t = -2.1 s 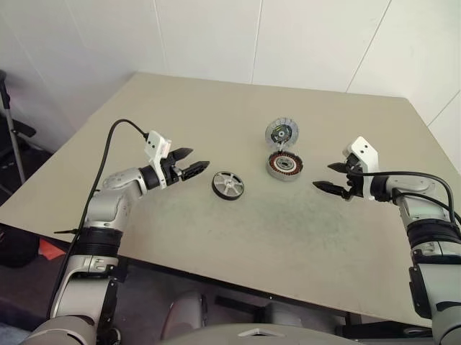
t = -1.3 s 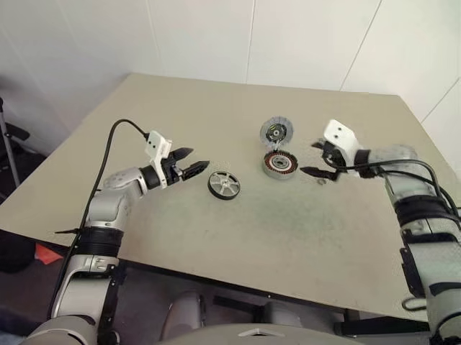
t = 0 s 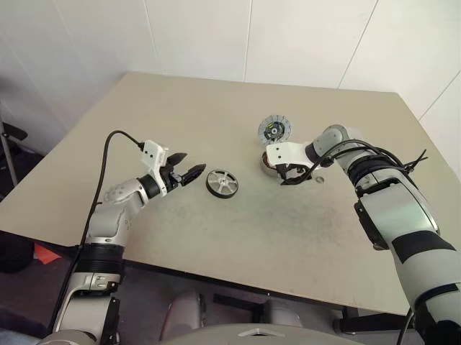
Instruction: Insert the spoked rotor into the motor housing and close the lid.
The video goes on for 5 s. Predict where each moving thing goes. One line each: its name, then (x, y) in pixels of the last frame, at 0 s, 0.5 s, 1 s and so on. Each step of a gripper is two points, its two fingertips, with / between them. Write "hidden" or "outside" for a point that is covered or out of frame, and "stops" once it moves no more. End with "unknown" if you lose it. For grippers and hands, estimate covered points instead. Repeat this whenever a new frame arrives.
motor housing with copper coils: (278, 164) (277, 163) (282, 172) (279, 183) (285, 181) (294, 182) (287, 184) (284, 187) (277, 199) (268, 200) (269, 202)
round grey motor lid: (274, 131) (274, 128) (279, 139) (276, 147) (285, 148) (297, 147) (297, 152) (296, 158) (288, 166) (274, 164) (282, 167)
left gripper: (187, 154)/(206, 165) (190, 156)/(209, 166) (193, 157)/(212, 167) (194, 157)/(214, 167) (196, 159)/(215, 170) (202, 167)/(221, 176) (203, 169)/(222, 179) (201, 169)/(220, 179) stops
right gripper: (282, 166)/(280, 184) (281, 166)/(279, 177) (288, 176)/(287, 188) (288, 186)/(287, 198) (291, 186)/(289, 199) (302, 186)/(301, 200) (288, 183)/(286, 198) (285, 186)/(281, 200) (281, 195)/(277, 212) (279, 184)/(273, 208) (289, 150)/(277, 173)

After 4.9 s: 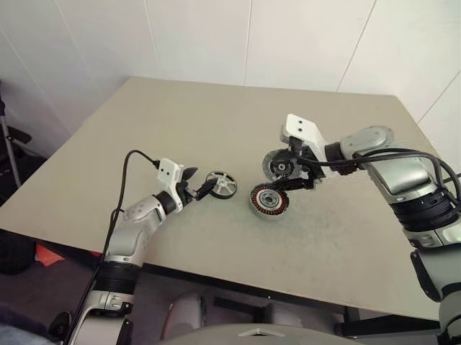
left gripper: (198, 168)/(218, 178) (204, 162)/(223, 174) (200, 158)/(218, 170) (197, 158)/(215, 171) stops
right gripper: (277, 160)/(269, 185) (337, 111)/(312, 121) (326, 151)/(305, 163) (326, 172)/(306, 184) (322, 175)/(307, 184) (319, 176)/(310, 182) (318, 166)/(314, 169) (305, 139)/(300, 143) (275, 175)/(271, 180) (258, 190)/(254, 195) (261, 192)/(258, 196)

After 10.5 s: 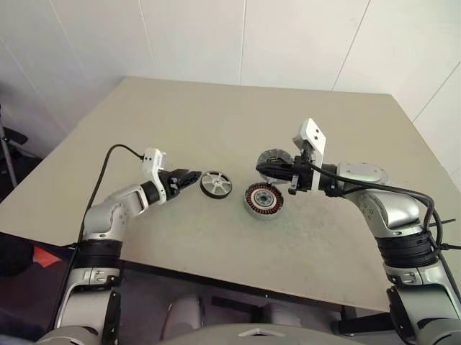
spoked rotor: (215, 185) (216, 185) (218, 185) (218, 185) (236, 175) (254, 190) (266, 191) (269, 196) stops
left gripper: (189, 170)/(202, 172) (208, 179)/(214, 179) (214, 182)/(219, 179) (215, 179)/(220, 175) (230, 168)/(235, 164) (250, 182)/(256, 178) (263, 181)/(269, 178) (265, 186)/(272, 183) (260, 185)/(266, 182) (241, 174)/(246, 172) (222, 163)/(227, 161)
right gripper: (259, 165)/(255, 168) (259, 165)/(254, 169) (259, 164)/(255, 167) (260, 161)/(256, 165) (288, 152)/(284, 156) (309, 127)/(305, 130) (309, 130)/(305, 133) (309, 132)/(305, 135) (307, 137)/(302, 140) (295, 158)/(291, 162) (284, 180)/(280, 184)

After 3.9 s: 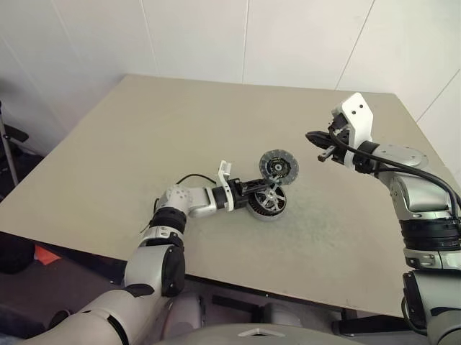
motor housing with copper coils: (266, 202) (266, 202) (266, 202) (267, 202) (268, 202) (266, 201) (262, 200) (261, 200) (262, 193) (267, 179) (289, 181)
round grey motor lid: (279, 167) (279, 167) (279, 167) (280, 167) (281, 167) (279, 166) (275, 165) (275, 165) (284, 167) (292, 174) (316, 183)
spoked rotor: (268, 198) (267, 198) (267, 199) (267, 199) (268, 200) (266, 199) (262, 197) (261, 197) (264, 191) (271, 178) (294, 180)
left gripper: (264, 187)/(270, 184) (245, 176)/(250, 174) (226, 165)/(230, 163) (209, 156)/(213, 155) (205, 154)/(209, 154) (203, 153)/(207, 156) (203, 157)/(207, 159) (203, 158)/(207, 160) (202, 158)/(207, 160) (205, 162)/(209, 164) (207, 164)/(211, 166)
right gripper: (309, 132)/(305, 136) (297, 154)/(293, 158) (286, 175)/(282, 179) (275, 194)/(271, 199) (277, 187)/(278, 196) (281, 192)/(286, 213) (277, 197)/(287, 219) (275, 200)/(281, 214) (274, 198)/(278, 207) (277, 186)/(275, 195) (300, 189)/(297, 198)

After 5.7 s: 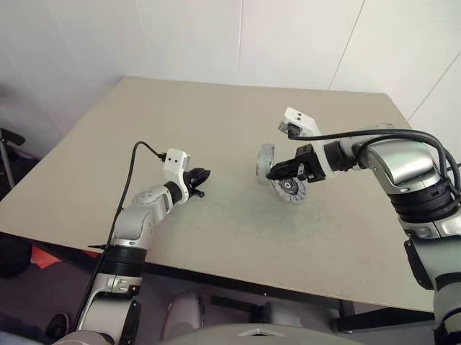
motor housing with copper coils: (266, 165) (271, 174) (265, 186) (255, 192) (247, 194) (242, 197) (241, 199) stops
round grey motor lid: (288, 185) (295, 194) (292, 204) (287, 203) (284, 196) (279, 194) (278, 193) (275, 192) (265, 187) (251, 185) (241, 186)
spoked rotor: (269, 165) (275, 174) (269, 185) (258, 190) (249, 190) (243, 194) (241, 197) stops
left gripper: (206, 169)/(210, 171) (204, 172)/(208, 174) (200, 174)/(205, 176) (196, 176)/(200, 177) (193, 177)/(197, 178) (196, 173)/(201, 175) (194, 171)/(198, 173) (194, 170)/(199, 171) (186, 161)/(190, 162) (179, 155)/(183, 156) (179, 155)/(184, 157)
right gripper: (271, 169)/(266, 177) (276, 178)/(272, 186) (271, 191)/(267, 198) (260, 194)/(256, 202) (254, 183)/(248, 193) (261, 138)/(249, 154) (299, 128)/(289, 142) (309, 166)/(306, 171) (274, 182)/(272, 187) (253, 181)/(250, 187) (246, 184)/(243, 189)

